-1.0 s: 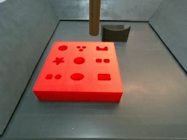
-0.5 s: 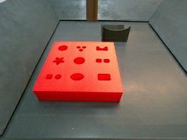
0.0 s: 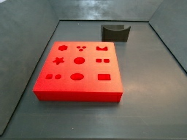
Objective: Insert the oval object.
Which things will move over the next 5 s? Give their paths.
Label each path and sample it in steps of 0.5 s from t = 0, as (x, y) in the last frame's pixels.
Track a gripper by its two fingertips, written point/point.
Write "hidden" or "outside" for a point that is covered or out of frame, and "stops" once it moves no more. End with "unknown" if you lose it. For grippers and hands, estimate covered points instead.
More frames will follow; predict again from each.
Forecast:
brown oval peg: hidden hidden hidden (97, 4) (93, 13) (85, 23) (77, 33) (74, 39) (74, 41) (75, 44) (77, 47)
gripper: outside outside outside outside outside (85, 8)/(88, 2) (70, 25)/(76, 17) (70, 31)/(75, 22) (72, 31)/(77, 23) (70, 38)/(75, 29) (75, 40)/(79, 31)

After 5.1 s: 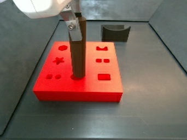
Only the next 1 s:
brown oval peg: (78, 48) (77, 50) (76, 53)
gripper: (76, 39)/(80, 31) (73, 41)/(78, 33) (73, 45)/(77, 36)

